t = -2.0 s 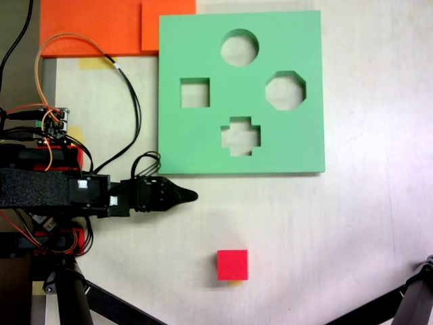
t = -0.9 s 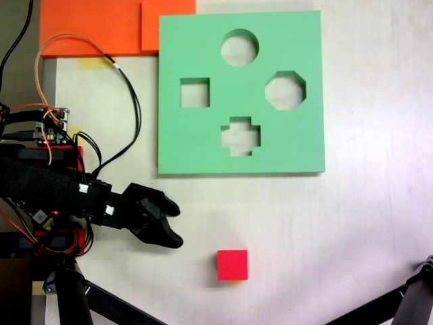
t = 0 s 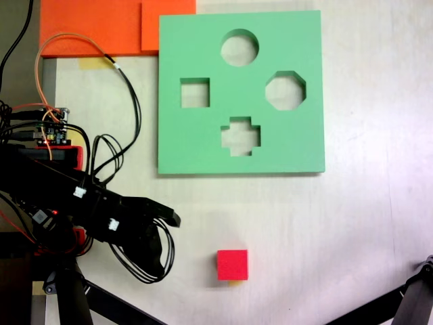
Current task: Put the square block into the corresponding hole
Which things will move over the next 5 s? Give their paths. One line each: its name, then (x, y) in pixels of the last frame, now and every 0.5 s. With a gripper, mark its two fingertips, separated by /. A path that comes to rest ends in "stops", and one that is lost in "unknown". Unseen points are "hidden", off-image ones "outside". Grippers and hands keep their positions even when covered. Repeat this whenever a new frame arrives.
red square block: (232, 265) (232, 265) (232, 265) (232, 265) (232, 265) (232, 265) (233, 263) (236, 261) (237, 260) (231, 253) (219, 228)
gripper: (175, 273)/(176, 230) (210, 302)/(208, 242) (231, 304)/(226, 246) (236, 304)/(229, 246) (235, 304)/(228, 247) (237, 307)/(230, 251) (239, 292)/(232, 253) (235, 282)/(230, 254) (235, 282)/(230, 254) (225, 280)/(221, 251) (215, 247)/(210, 217)

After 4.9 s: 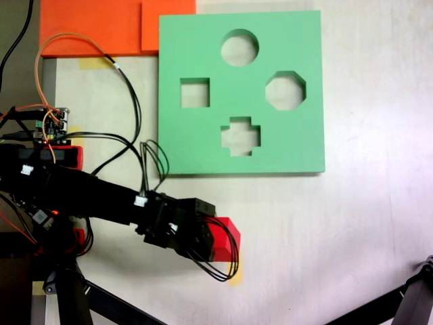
red square block: (221, 239) (214, 184) (206, 125) (198, 102) (196, 93) (195, 89) (195, 85) (193, 84) stops
gripper: (218, 256)/(213, 226) (212, 201)/(206, 171) (207, 146)/(198, 118) (204, 118)/(191, 93) (200, 113)/(187, 89) (204, 108)/(191, 84) (199, 101)/(187, 76) (197, 100)/(185, 75) (196, 103)/(183, 79) (194, 103)/(182, 79) (190, 107)/(177, 83)

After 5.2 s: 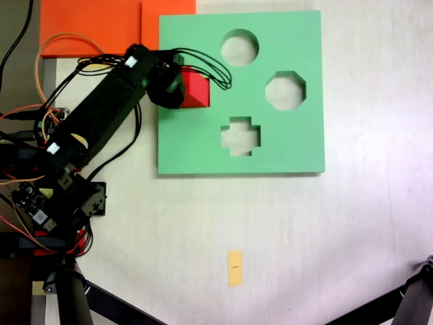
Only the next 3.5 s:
gripper: (188, 108)/(176, 84) (190, 107)/(178, 84) (196, 107)/(185, 84) (205, 121)/(186, 84) (209, 126)/(181, 73) (230, 153)/(195, 114) (231, 195)/(220, 192) (199, 196)/(181, 195)

